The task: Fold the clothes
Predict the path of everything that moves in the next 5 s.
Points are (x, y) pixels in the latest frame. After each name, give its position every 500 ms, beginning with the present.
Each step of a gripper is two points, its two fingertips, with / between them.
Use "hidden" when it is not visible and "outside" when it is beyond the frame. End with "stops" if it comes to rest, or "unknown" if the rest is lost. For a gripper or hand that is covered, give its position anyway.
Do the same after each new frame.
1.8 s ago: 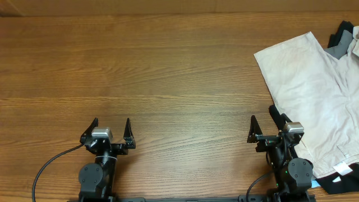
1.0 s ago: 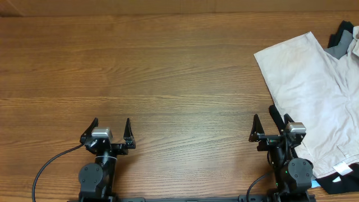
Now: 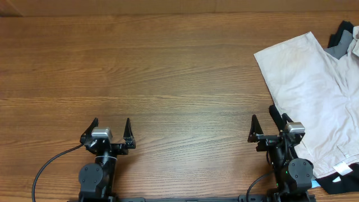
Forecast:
beige shorts: (326, 101) (326, 101) (326, 101) (326, 101) (326, 101) (324, 101) (245, 80) (240, 82) (240, 82) (238, 83) (219, 93)
robot's left gripper: (98, 119)/(127, 119) (94, 121)/(125, 119) (98, 105)/(128, 101) (107, 103)/(135, 100) (107, 103)/(135, 100) (107, 103)/(135, 100) (107, 102)/(135, 99) (118, 101)/(144, 97) (170, 133)/(193, 122) (205, 138)/(212, 133) (167, 142)/(168, 142)
robot's right gripper: (254, 116)/(282, 114) (262, 103)/(293, 105) (252, 55)/(281, 58) (255, 71)/(280, 73) (268, 75)/(268, 75) (264, 39)/(264, 39) (170, 27)/(176, 26) (226, 40)/(256, 41) (282, 53)/(311, 66) stops

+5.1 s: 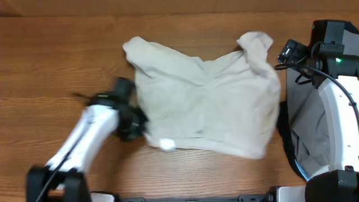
beige shorts: (206, 98) (136, 103) (133, 103) (133, 103) (134, 103) (141, 103) (143, 103) (143, 104) (144, 103) stops
robot's left gripper: (145, 131)/(145, 131) (84, 125)/(99, 101) (118, 134)/(139, 119) (121, 152)/(142, 137) (121, 152)/(142, 137) (121, 152)/(142, 137) (121, 152)/(142, 136) (121, 152)/(142, 136) (121, 152)/(142, 136) (121, 152)/(142, 137) (119, 154)/(139, 138)
robot's right gripper: (285, 54)/(313, 68) (264, 60)/(290, 70) (203, 78)/(225, 78) (183, 84)/(197, 82) (234, 89)/(236, 89) (243, 118)/(256, 119) (228, 71)/(249, 73) (205, 98)/(224, 98) (222, 85)/(222, 85) (231, 70)/(249, 71) (234, 94)/(252, 95)

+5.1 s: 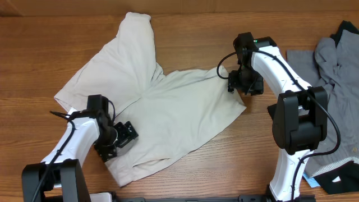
beige shorts: (146, 103) (129, 119) (129, 119) (129, 119) (133, 117) (150, 106) (165, 97) (165, 97) (165, 97) (165, 97) (171, 93)
robot's left gripper: (116, 155)/(136, 139) (69, 159)/(85, 135) (73, 146)/(88, 122) stops
robot's right gripper: (234, 93)/(252, 94) (201, 66)/(217, 67) (161, 77)/(176, 75) (148, 77)/(163, 74) (139, 74)/(145, 72) (179, 57)/(179, 57) (194, 52)/(205, 51) (214, 45)/(223, 48) (193, 53)/(202, 54) (193, 53)/(196, 54) (224, 58)/(227, 59)

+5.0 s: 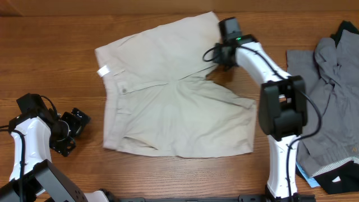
beige shorts: (171, 93) (177, 92) (177, 92) (177, 92) (177, 92) (185, 91) stops
robot's left gripper: (76, 145)/(91, 122) (76, 145)/(90, 122) (76, 147)/(91, 123) (77, 147)/(91, 123) (77, 147)/(92, 123) (77, 147)/(92, 123) (78, 149)/(93, 125) (109, 107)/(127, 99) (125, 90)/(141, 85) (134, 96)/(146, 92) (135, 101)/(144, 97)
robot's right gripper: (224, 58)/(227, 59) (233, 56)/(245, 59) (232, 43)/(240, 46) (220, 43)/(227, 45) (218, 50)/(218, 50) (248, 59)/(256, 63) (256, 68)/(268, 73) (260, 67)/(278, 76) (253, 73)/(271, 81) stops

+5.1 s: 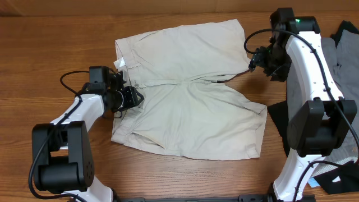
beige shorts: (186, 93) (186, 92) (181, 93) (180, 93) (180, 93) (174, 95) stops
robot's left gripper: (137, 100)/(143, 98) (132, 93)/(132, 93) (122, 94)/(122, 94) (121, 95)/(121, 95) (121, 95)/(121, 95) (109, 104)/(109, 104) (101, 106)/(108, 102) (106, 121)/(119, 113) (104, 143)/(121, 131) (103, 158)/(121, 142) (103, 172)/(116, 152)
robot's right gripper: (252, 72)/(271, 79) (251, 74)/(273, 82) (263, 89)/(267, 91) (261, 109)/(262, 109) (255, 116)/(256, 116) (255, 115)/(256, 116) (253, 115)/(256, 116) (255, 112)/(264, 117) (256, 100)/(270, 106) (255, 88)/(274, 97) (256, 87)/(276, 97)

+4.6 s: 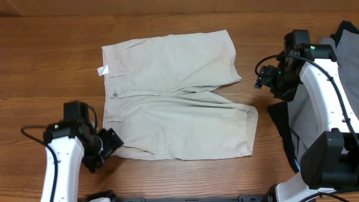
beige shorts: (174, 97) (174, 97) (174, 97) (174, 98) (174, 98) (174, 98) (174, 98) (174, 94) (175, 86) (177, 82) (177, 77)
robot's left gripper: (104, 162)/(121, 146) (101, 171)/(115, 150) (104, 166)/(114, 150) (108, 154)/(108, 154) (107, 152)/(108, 152) (107, 152)/(108, 152) (107, 153)/(108, 151) (113, 157)/(114, 156) (108, 144)/(109, 144) (105, 123)/(105, 123) (99, 93)/(99, 93)
robot's right gripper: (255, 87)/(274, 96) (256, 88)/(276, 97) (256, 90)/(277, 99) (255, 93)/(275, 105) (250, 121)/(267, 138) (233, 146)/(245, 163) (240, 150)/(244, 156) (244, 151)/(244, 151) (270, 98)/(270, 98) (270, 67)/(270, 67) (248, 39)/(248, 39)

